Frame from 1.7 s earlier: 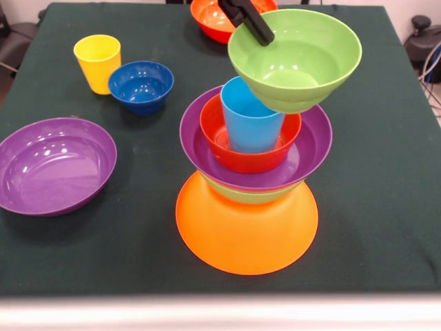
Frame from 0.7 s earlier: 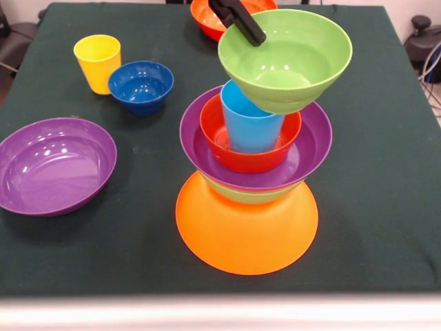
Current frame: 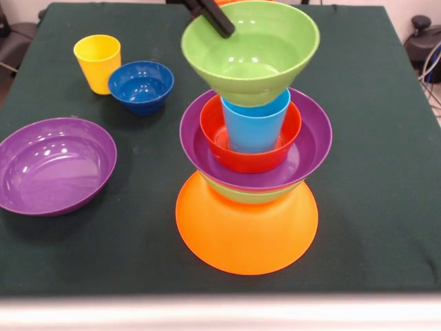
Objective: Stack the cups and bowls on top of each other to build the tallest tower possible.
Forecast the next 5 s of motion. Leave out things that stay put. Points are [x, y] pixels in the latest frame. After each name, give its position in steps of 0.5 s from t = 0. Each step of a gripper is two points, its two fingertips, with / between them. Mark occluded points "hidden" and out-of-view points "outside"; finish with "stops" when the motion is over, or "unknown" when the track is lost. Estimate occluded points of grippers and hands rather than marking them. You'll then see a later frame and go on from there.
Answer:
light green bowl: [250, 52] [229, 37] [226, 25] [252, 19] [260, 25] [259, 29] [259, 32] [257, 38] [256, 50] [256, 61] [252, 68]
robot gripper: [223, 37]/[229, 34] [205, 23]/[211, 20] [202, 12]/[208, 8] [224, 8]/[231, 5] [232, 14]/[238, 11] [232, 18]/[238, 15] [231, 21]/[237, 17] [230, 26]/[236, 23] [229, 37]/[235, 34] [230, 47]/[236, 44] [227, 54]/[233, 52]

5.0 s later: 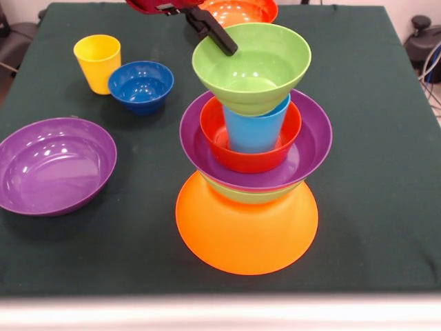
light green bowl: [252, 68] [251, 70] [252, 71] [263, 70] [275, 69] [278, 63] [270, 61] [260, 62] [258, 63] [262, 65] [258, 67]
robot gripper: [227, 54]/[233, 52] [226, 56]/[232, 53] [226, 57]/[233, 54] [237, 57]/[243, 54] [248, 55]/[254, 53] [250, 50]/[256, 46] [243, 47]/[249, 44] [234, 48]/[240, 45] [232, 49]/[238, 46] [236, 52]/[242, 48] [232, 54]/[238, 51]

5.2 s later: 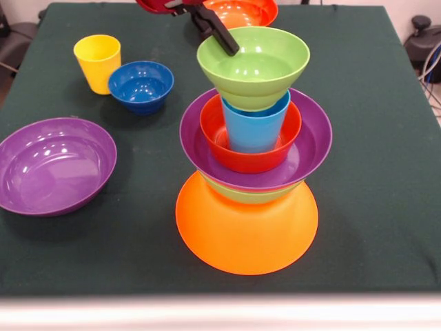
light green bowl: [254, 68] [249, 68] [250, 68] [251, 68] [252, 71] [252, 74] [254, 75] [262, 72] [274, 66] [280, 63] [279, 63]
light blue cup: [255, 113] [255, 113] [255, 113] [255, 113] [255, 113] [255, 113] [255, 113] [255, 113] [261, 111] stops
robot gripper: [229, 55]/[234, 52] [225, 54]/[230, 51] [226, 55]/[231, 52] [227, 55]/[232, 52] [227, 58]/[233, 54] [228, 61]/[234, 58] [230, 61]/[235, 59] [236, 59]/[242, 56] [248, 54]/[253, 51] [253, 52]/[258, 48] [251, 51]/[258, 48]

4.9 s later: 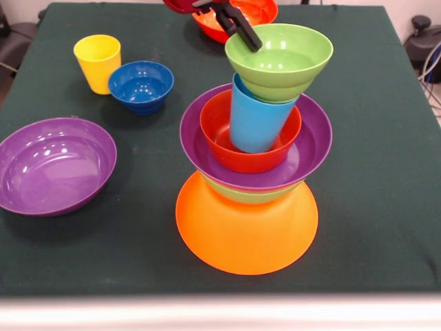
light green bowl: [279, 63] [277, 65] [246, 70] [246, 70] [245, 70] [245, 70] [244, 68] [245, 68] [249, 70] [248, 69] [243, 68]
light blue cup: [263, 109] [263, 109] [247, 110] [246, 110] [246, 110] [246, 110] [244, 111] [243, 112] [245, 113] [244, 113] [241, 112]
robot gripper: [252, 52]/[258, 48] [246, 49]/[259, 48] [228, 43]/[267, 46] [227, 43]/[267, 47] [226, 43]/[266, 48] [223, 42]/[263, 46] [215, 41]/[256, 41] [213, 41]/[253, 43] [215, 41]/[257, 43] [211, 41]/[253, 42] [201, 43]/[241, 44]

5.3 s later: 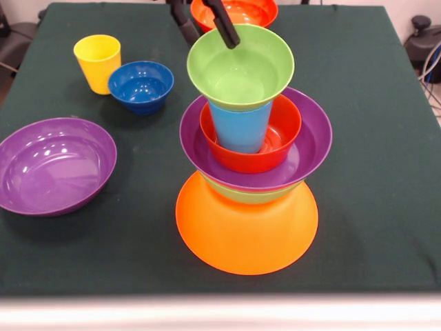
light green bowl: [240, 68] [240, 68] [240, 68] [241, 67] [246, 64] [252, 63] stops
light blue cup: [240, 112] [240, 112] [240, 112] [241, 111] [245, 108] [249, 108] stops
robot gripper: [196, 44]/[234, 46] [194, 44]/[229, 41] [194, 40]/[228, 35] [193, 38]/[225, 33] [184, 33]/[217, 32] [175, 30]/[211, 30] [175, 30]/[211, 30] [176, 24]/[211, 22] outside outside [184, 0]/[217, 1]

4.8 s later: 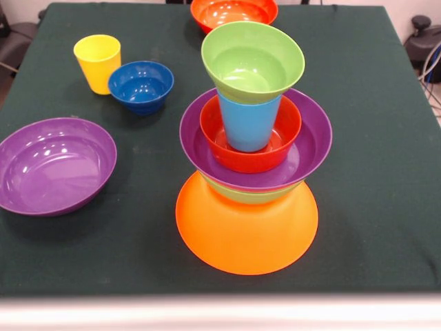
robot gripper: outside [184, 0]/[217, 1] outside outside outside [3, 18]/[30, 27] [16, 28]/[40, 38] [33, 30]/[57, 42] [51, 32]/[75, 43] [66, 32]/[90, 43] [75, 33]/[99, 44]

